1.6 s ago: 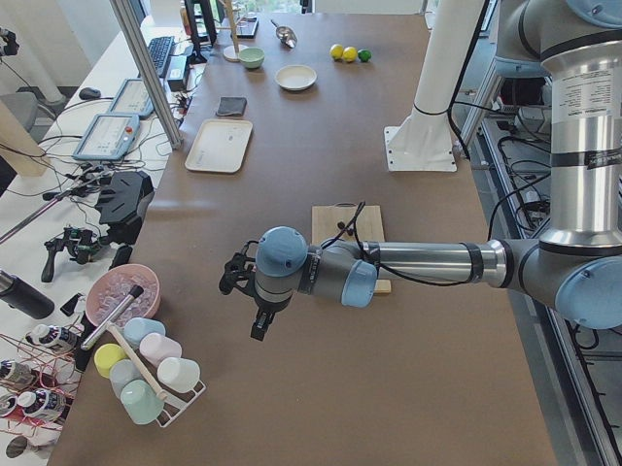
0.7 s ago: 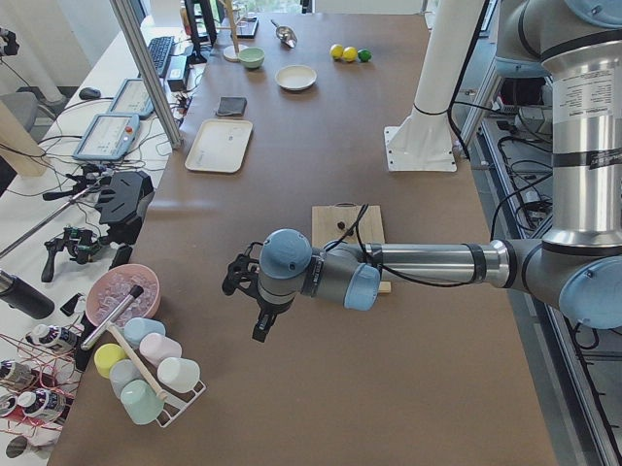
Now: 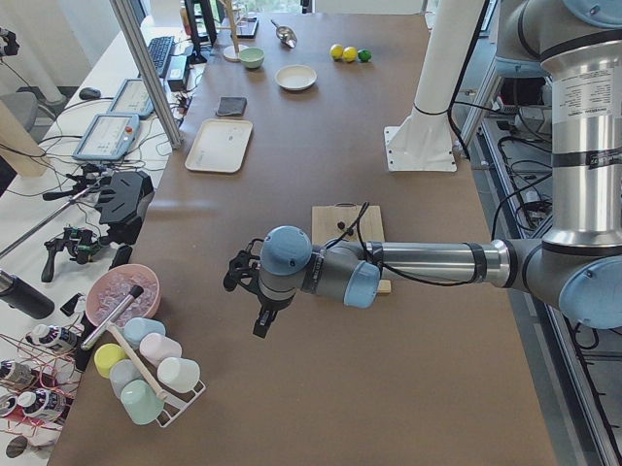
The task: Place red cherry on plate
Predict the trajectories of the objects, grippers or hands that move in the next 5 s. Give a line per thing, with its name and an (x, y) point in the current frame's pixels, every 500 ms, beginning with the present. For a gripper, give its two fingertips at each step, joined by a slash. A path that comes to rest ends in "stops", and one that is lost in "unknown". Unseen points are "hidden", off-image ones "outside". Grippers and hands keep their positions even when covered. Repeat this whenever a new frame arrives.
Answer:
robot's left gripper: (263, 328)/(279, 296) (269, 329)/(284, 297) (272, 321)/(286, 289) (274, 319)/(287, 286) (274, 318)/(287, 286) (276, 318)/(288, 286) stops
robot's right gripper: (304, 17)/(302, 9) (304, 17)/(303, 10) (305, 18)/(303, 10) (305, 18)/(303, 10) (305, 19)/(303, 12) (306, 25)/(302, 19) (302, 41)/(298, 35) (296, 60)/(293, 54) (298, 69)/(294, 64) (299, 72)/(296, 69) (297, 72)/(297, 71)

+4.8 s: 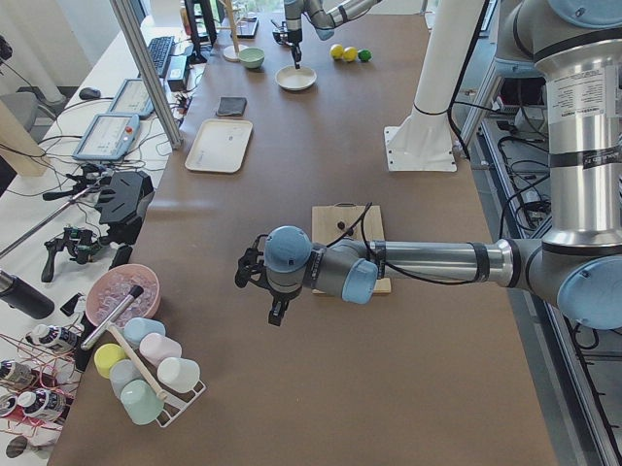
cream round plate: (295, 77) (302, 92) (308, 108) (318, 126) (320, 132) (323, 137) stops
dark red cherry pair: (345, 228) hidden hidden hidden hidden hidden (343, 225) (336, 204) (329, 182) (323, 163) (320, 149)
robot's left gripper: (279, 316)/(290, 284) (276, 305)/(287, 274) (284, 267)/(292, 240) (314, 244)/(316, 218) (333, 233)/(334, 211) (342, 238)/(343, 221) (347, 238)/(348, 228) (346, 231)/(346, 228) (337, 210)/(338, 207) (323, 158)/(323, 155) (317, 136)/(317, 134)
robot's right gripper: (298, 72)/(297, 70) (294, 73)/(294, 73) (302, 91)/(302, 91) (320, 118)/(320, 118) (327, 127)/(327, 126) (325, 126)/(326, 122) (325, 123)/(326, 118) (320, 120)/(322, 115) (312, 110)/(315, 106) (300, 83)/(302, 79) (304, 62)/(304, 58)

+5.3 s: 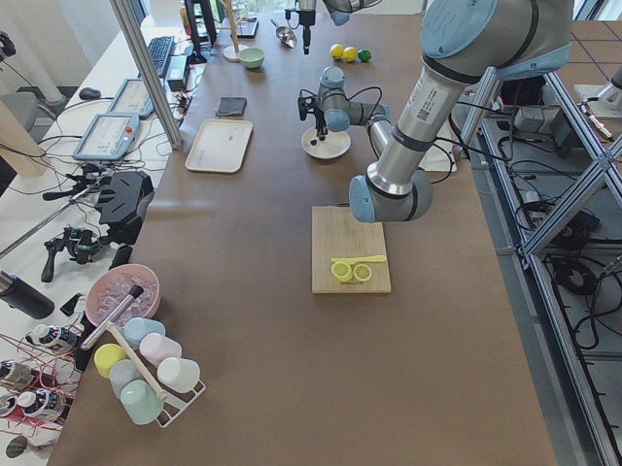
robot's left gripper: (319, 137)/(318, 131) (311, 145)/(309, 126) (278, 191)/(285, 171) (242, 272)/(258, 247) (246, 320)/(263, 291) (243, 325)/(260, 295) (248, 323)/(262, 291) (265, 325)/(276, 292) (269, 326)/(280, 292) stops
robot's right gripper: (306, 57)/(306, 53) (304, 51)/(302, 47) (301, 45)/(300, 41) (302, 37)/(299, 31) (304, 26)/(302, 20) (303, 23)/(302, 16) (305, 27)/(303, 20) stops

